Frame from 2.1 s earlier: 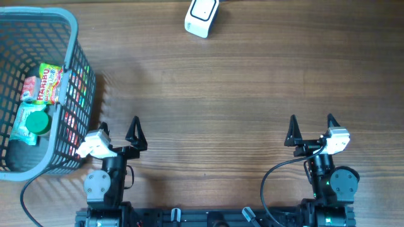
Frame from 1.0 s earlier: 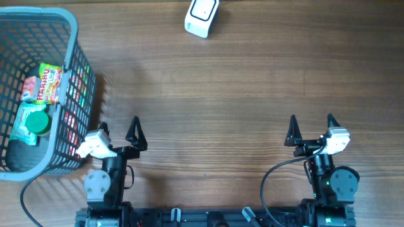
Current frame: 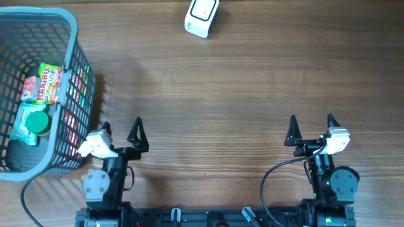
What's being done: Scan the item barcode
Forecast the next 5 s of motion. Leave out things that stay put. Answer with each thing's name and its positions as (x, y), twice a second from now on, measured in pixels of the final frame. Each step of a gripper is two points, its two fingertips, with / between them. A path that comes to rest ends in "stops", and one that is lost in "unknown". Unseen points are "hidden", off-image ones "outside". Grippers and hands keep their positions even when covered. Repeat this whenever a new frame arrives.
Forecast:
small jar with green lid: (39, 123) (39, 123) hidden hidden (39, 123) (40, 123) (48, 103) (65, 54) (115, 31) (218, 84) (214, 92)
robot's left gripper: (110, 123)/(138, 119) (110, 107)/(142, 104) (93, 44)/(133, 45) (33, 24)/(78, 11) (7, 121)/(22, 86) (33, 133)/(47, 103) (44, 137)/(54, 117) (31, 119)/(39, 102) (142, 26)/(161, 18) (209, 91)/(222, 101) (210, 50)/(236, 75)

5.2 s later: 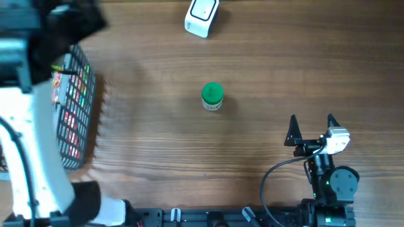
green Haribo candy bag: (56, 84) (56, 84) (56, 84) (81, 58) (169, 52) (251, 96) stops
teal wipes packet: hidden hidden (28, 123) (28, 123) hidden (29, 123) (30, 123) (29, 124) (25, 127) (22, 119) (17, 46)
robot's left gripper: (64, 27)/(105, 10) (48, 110)/(50, 78) (58, 98)/(59, 81) outside (224, 29)/(224, 29) (242, 75)/(273, 76) (7, 88)/(25, 50) (17, 128)/(35, 101) (28, 126)/(47, 108) (31, 129)/(31, 129) outside

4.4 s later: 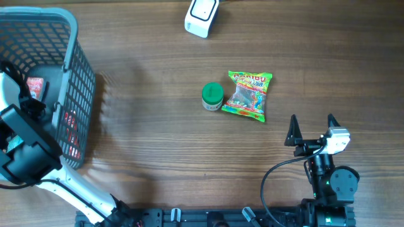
teal wipes packet: (23, 129) (18, 56) (125, 81) (181, 103) stops
small pink-red pack: (33, 89) (33, 89) (33, 89) (33, 89) (33, 89) hidden hidden hidden hidden (267, 77) (278, 108)
robot's left gripper: (31, 130)/(31, 130) outside (179, 64)/(179, 64) (180, 100)/(195, 91) outside/(19, 28) (28, 103)/(34, 73) (35, 101)/(40, 72) (38, 88)/(38, 87) (57, 4)/(58, 4) (275, 89)/(276, 89) (256, 66)/(283, 77)

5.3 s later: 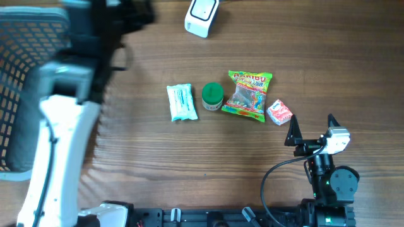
red stick sachet: hidden (72, 134) (72, 134) (67, 125) (29, 57) (175, 34) (204, 70) (195, 81) (201, 83) stops
robot's left gripper: (105, 2)/outside (31, 129)/(45, 96) (60, 148)/(80, 123) (73, 135)/(73, 135) outside (200, 28)/(200, 28) (203, 59)/(203, 58) (194, 83)/(195, 82) (189, 81)/(215, 70) outside outside/(52, 55)
robot's right gripper: (293, 115)/(327, 114) (293, 115)/(327, 114) (293, 115)/(327, 114) (293, 115)/(327, 114) (293, 115)/(327, 114) (293, 115)/(327, 114) (293, 115)/(327, 114) (293, 115)/(327, 114) (293, 115)/(327, 114) (293, 115)/(327, 114) (288, 115)/(305, 119)

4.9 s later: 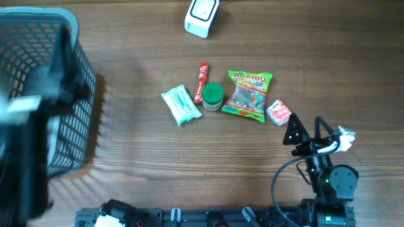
small jar with green lid: (213, 96) (213, 96) (213, 96) (213, 96) (213, 96) (211, 96) (222, 108) (223, 108) (220, 78) (217, 40) (208, 9)
robot's left gripper: outside/(64, 29) outside/(16, 110) outside outside (23, 167)/(86, 165) (84, 129)/(123, 126) (98, 140)/(133, 136) (110, 142)/(142, 139) (133, 120)/(163, 137) (114, 123)/(148, 126) (114, 123)/(147, 126)
robot's right gripper: (292, 114)/(315, 117) (267, 124)/(273, 131) (202, 91)/(234, 99) (203, 74)/(235, 85) (201, 85)/(229, 95) (200, 99)/(219, 105) (212, 110)/(231, 117) (206, 108)/(227, 115) (209, 109)/(231, 114) (208, 98)/(231, 102) (193, 15)/(214, 12)

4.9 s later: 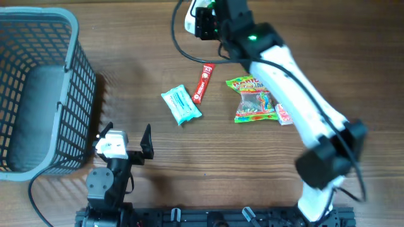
small jar with green lid: (209, 9) (206, 7) (206, 7) hidden (399, 91) hidden hidden hidden hidden hidden hidden
green Haribo candy bag: (253, 97) (253, 97) (253, 97) (253, 97) (253, 97) (253, 97) (253, 97) (252, 94) (205, 75) (157, 64) (138, 67)
robot's right gripper: (198, 16)/(221, 14) (183, 2)/outside (190, 7)/(209, 2) (310, 12)/(335, 16) (396, 95)/outside outside (229, 95)/(259, 88) (256, 99)/(257, 99) (186, 75)/(187, 75) (153, 84)/(153, 83) (139, 81)/(139, 80)

